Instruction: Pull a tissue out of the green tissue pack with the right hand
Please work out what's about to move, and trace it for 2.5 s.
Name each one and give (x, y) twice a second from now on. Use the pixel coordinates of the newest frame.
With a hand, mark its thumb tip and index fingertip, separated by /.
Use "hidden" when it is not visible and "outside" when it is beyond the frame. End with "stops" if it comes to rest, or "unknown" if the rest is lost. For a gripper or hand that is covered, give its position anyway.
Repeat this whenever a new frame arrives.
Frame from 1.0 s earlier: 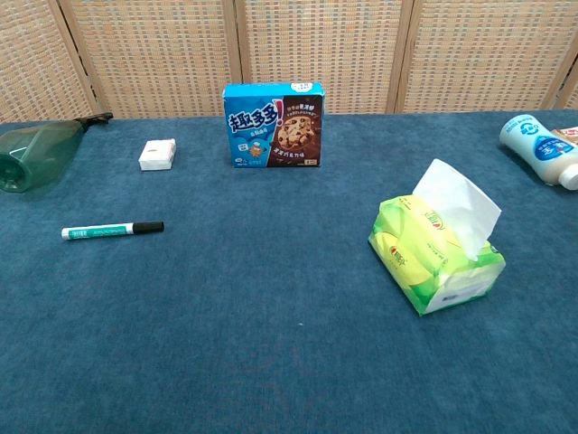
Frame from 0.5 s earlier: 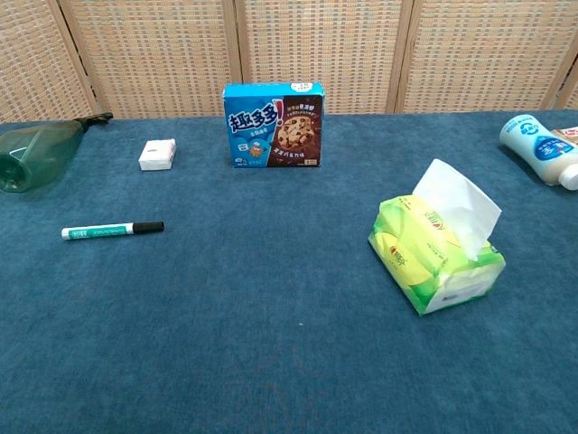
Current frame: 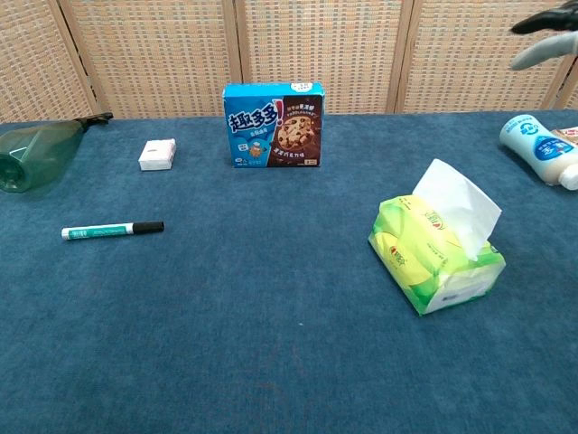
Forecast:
white tissue: (458, 207) (459, 209) (456, 218) (450, 166) (443, 45) (377, 68)
right robot hand: (576, 101)/(512, 66) (508, 192)/(430, 164) (463, 213)/(440, 209) (455, 179)/(445, 181) outside (400, 20)/(396, 11)

